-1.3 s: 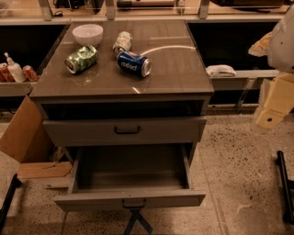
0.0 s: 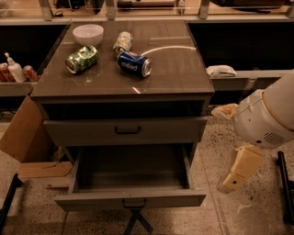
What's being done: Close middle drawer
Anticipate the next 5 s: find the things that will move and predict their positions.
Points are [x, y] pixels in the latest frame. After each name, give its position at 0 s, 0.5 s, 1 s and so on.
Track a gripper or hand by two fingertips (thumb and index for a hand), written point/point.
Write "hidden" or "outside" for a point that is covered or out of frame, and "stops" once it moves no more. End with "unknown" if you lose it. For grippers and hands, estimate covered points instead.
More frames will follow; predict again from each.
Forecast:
black rolling table: [288, 186] [288, 186] [288, 186] [288, 186] [288, 186] [283, 191] [279, 153] [277, 107] [280, 93] [281, 90] [282, 90]
black laptop: hidden hidden hidden hidden hidden hidden hidden [288, 73] [288, 56] [290, 54] [290, 54]
black handheld controller: hidden hidden hidden hidden hidden hidden hidden [267, 57] [271, 43] [275, 41] [281, 40]
robot gripper: [213, 112]/[222, 190] [211, 115]/[221, 192] [202, 130]/[213, 205] [190, 151]/[202, 224] [184, 161]/[196, 232] [181, 176]/[190, 233] [179, 195]/[184, 228] [178, 211]/[180, 219] [178, 213]/[180, 218] [178, 215]/[179, 219] [176, 215]/[178, 219]
human hand: outside outside outside outside outside outside outside [286, 106]/[291, 108] [284, 84]/[290, 85] outside outside

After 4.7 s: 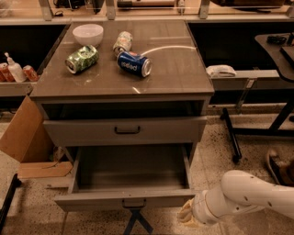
gray drawer with black handle: [130, 178] [130, 178] [130, 178] [130, 175] [130, 175] [130, 170] [130, 168] [130, 165] [130, 163] [130, 161] [130, 158]
black handheld controller: [277, 40] [283, 39] [288, 39] hidden hidden hidden hidden hidden hidden hidden hidden
robot gripper: [178, 216]/[179, 220] [176, 214]/[177, 219] [174, 213]/[175, 218] [171, 205]/[172, 210] [170, 203]/[172, 207] [165, 195]/[167, 199] [162, 189]/[164, 193] [161, 185]/[162, 189] [161, 180]/[162, 185] [160, 177]/[162, 182] [160, 174]/[161, 178]

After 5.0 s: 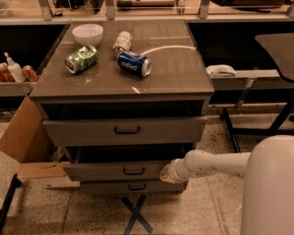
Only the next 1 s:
gray drawer with black handle: [130, 158] [131, 153] [131, 152]
robot gripper: [160, 174]/[161, 178] [161, 167]/[161, 171] [161, 167]/[162, 171]

